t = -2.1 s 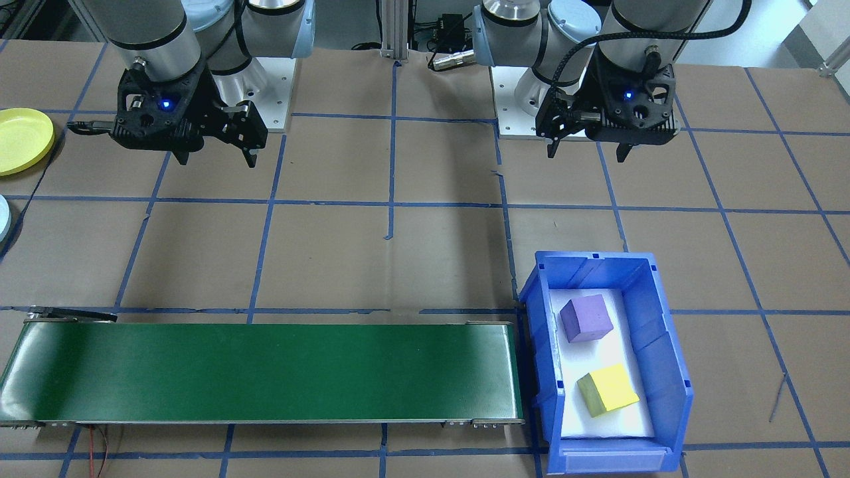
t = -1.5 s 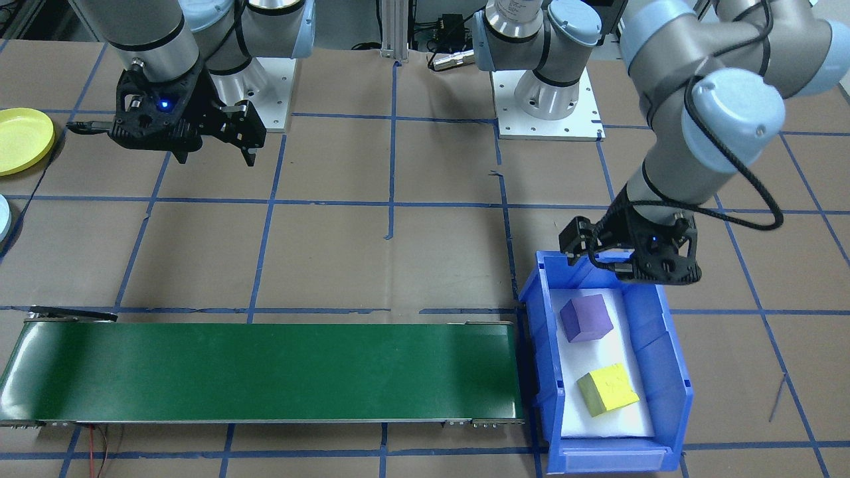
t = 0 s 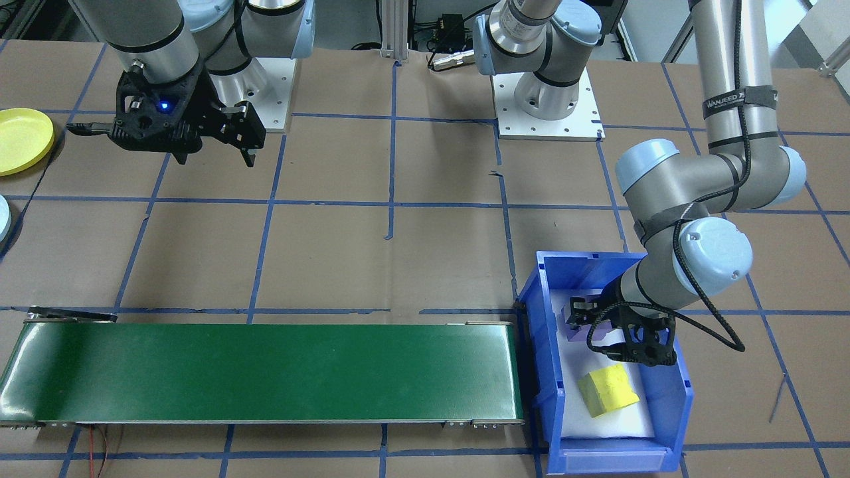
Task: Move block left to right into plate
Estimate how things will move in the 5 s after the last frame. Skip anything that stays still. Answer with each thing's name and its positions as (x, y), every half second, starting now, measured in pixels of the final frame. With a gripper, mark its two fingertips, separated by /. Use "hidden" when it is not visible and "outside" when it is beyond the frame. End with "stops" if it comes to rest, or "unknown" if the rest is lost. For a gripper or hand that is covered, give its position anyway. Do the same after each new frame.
purple block: (586, 317) (554, 336) (522, 355) (490, 366) (459, 373) (439, 371) (418, 370) (397, 369) (374, 370) (352, 370) (330, 371)
yellow block: (607, 389) (607, 389) (607, 389) (607, 389) (607, 389) (607, 389) (607, 389) (609, 389) (614, 390) (614, 389) (543, 365)
left gripper: (182, 163)/(251, 166) (182, 164)/(251, 167) (182, 164)/(251, 167) (182, 165)/(251, 167) (184, 171)/(253, 173) (211, 244)/(277, 245) (238, 316)/(300, 317) (256, 351)/(315, 350) (266, 356)/(321, 353) (277, 361)/(328, 356) (283, 366)/(329, 357)
right gripper: (568, 327)/(611, 332) (534, 343)/(578, 350) (500, 360)/(546, 368) (469, 367)/(515, 376) (447, 372)/(492, 382) (499, 379)/(550, 390) (552, 385)/(607, 398) (580, 387)/(635, 401) (589, 387)/(640, 400) (594, 385)/(641, 398) (521, 357)/(569, 371)

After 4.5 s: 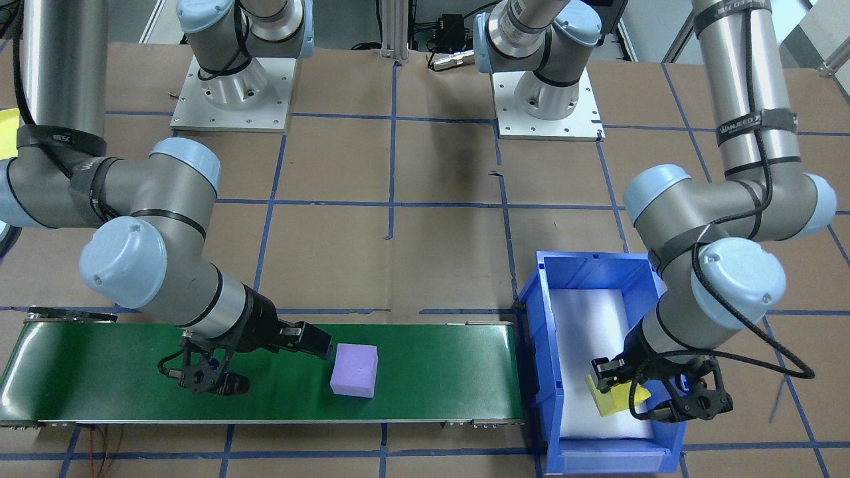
purple block: (353, 370) (331, 371) (299, 374) (246, 380) (194, 387) (154, 392) hidden hidden hidden hidden hidden
yellow block: (618, 390) (546, 366) (491, 350) (468, 352) (446, 353) (424, 355) (401, 355) (379, 355) (357, 355) (335, 355) (314, 355)
left gripper: (276, 361)/(328, 356) (283, 366)/(329, 357) (270, 371)/(314, 359) (217, 376)/(266, 365) (165, 381)/(218, 370) (125, 385)/(182, 374) outside outside outside outside outside
right gripper: (598, 386)/(644, 400) (525, 359)/(572, 372) (483, 327)/(534, 339) (507, 287)/(566, 293) (532, 247)/(598, 248) (549, 210)/(622, 208) (548, 185)/(619, 182) (554, 172)/(624, 169) stops

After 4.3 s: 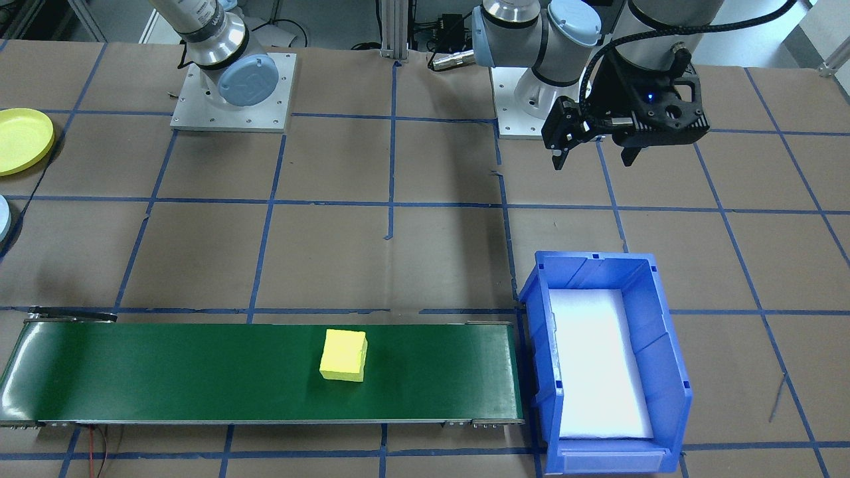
yellow block: (343, 355) (321, 355) (299, 355) (277, 356) (256, 356) (234, 357) (192, 359) (141, 361) (89, 364) hidden hidden
left gripper: outside outside outside (148, 334)/(206, 333) (168, 345)/(220, 344) (188, 355)/(233, 355) (160, 360)/(205, 358) (111, 363)/(157, 357) (61, 366)/(109, 356) outside outside

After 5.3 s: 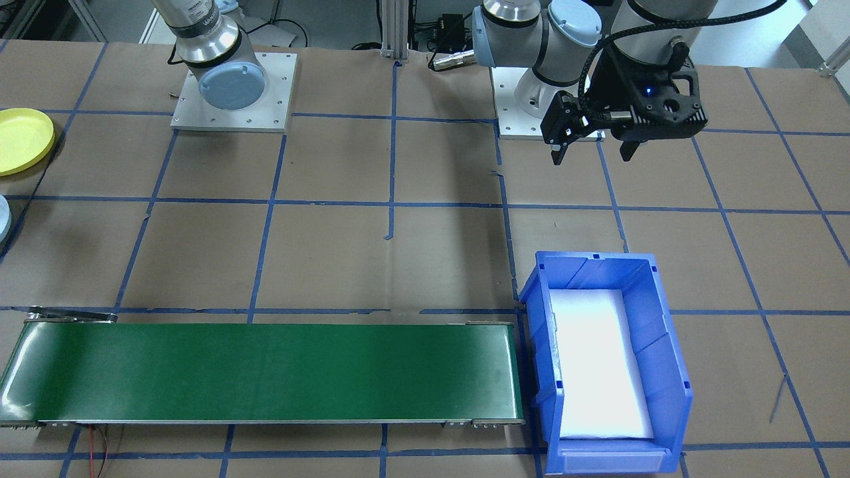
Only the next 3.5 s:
left gripper: outside outside outside outside outside (151, 228)/(223, 224) (167, 209)/(239, 205) (178, 194)/(251, 190)

